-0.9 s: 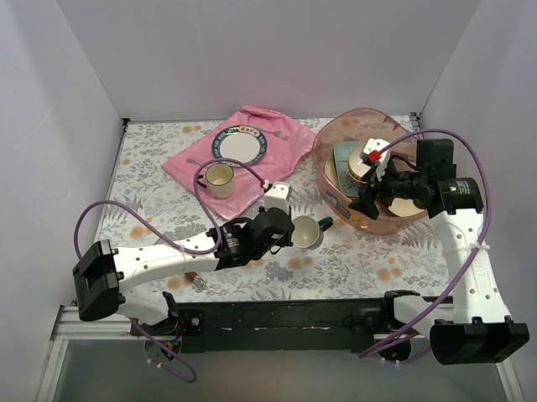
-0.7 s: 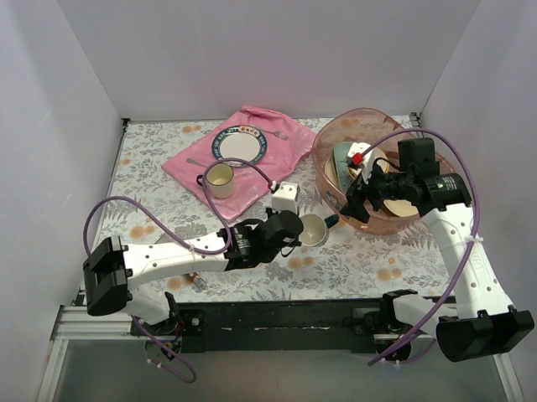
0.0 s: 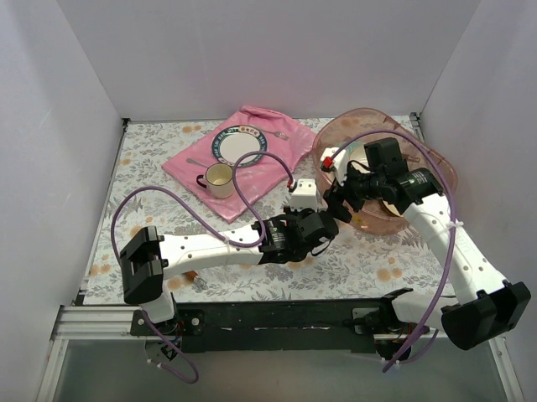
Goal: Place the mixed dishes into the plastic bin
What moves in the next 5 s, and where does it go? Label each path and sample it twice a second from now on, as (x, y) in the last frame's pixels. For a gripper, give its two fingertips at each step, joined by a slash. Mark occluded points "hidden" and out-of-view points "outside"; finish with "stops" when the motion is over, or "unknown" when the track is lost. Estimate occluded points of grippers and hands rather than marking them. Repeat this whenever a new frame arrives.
dark green mug with cream interior: hidden hidden (321, 228) (331, 219) (370, 174) (401, 164) (399, 180) (390, 190) (380, 201) (380, 204) (380, 207)
robot's left gripper: (308, 220)/(310, 220) (307, 219)/(310, 219) (304, 216)/(308, 216) (290, 206)/(313, 206) (256, 196)/(287, 201) (216, 196)/(247, 200) (212, 206)/(243, 212) stops
robot's right gripper: (325, 214)/(335, 192) (323, 212)/(325, 206) (321, 211)/(321, 211) (334, 202)/(334, 202) (381, 156)/(381, 156) (417, 153)/(417, 153) (410, 169)/(410, 169) (390, 190)/(390, 190) (384, 196)/(384, 196) (380, 195)/(391, 190) (385, 185)/(402, 175)

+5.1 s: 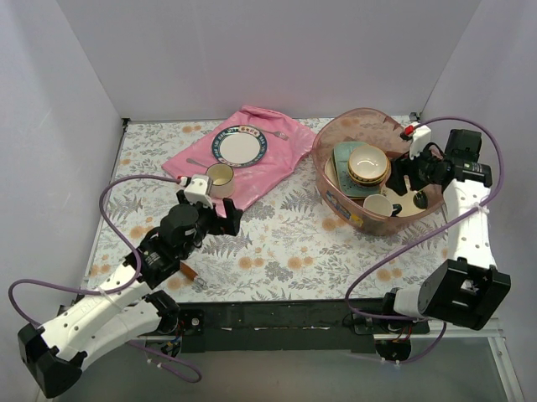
robot's left gripper: (211, 204)/(242, 210) (210, 189)/(241, 194) (207, 173)/(238, 174) (193, 171)/(224, 172) (184, 174)/(215, 176) (181, 177)/(212, 178) (178, 178)/(209, 179) (175, 178)/(206, 178) stops
robot's right gripper: (386, 183)/(404, 172) (389, 170)/(416, 153) (384, 162)/(413, 146) (379, 159)/(407, 144) (383, 154)/(413, 138) (391, 149)/(425, 136) (403, 145)/(441, 138) (420, 142)/(462, 140) (424, 146)/(466, 148) stops

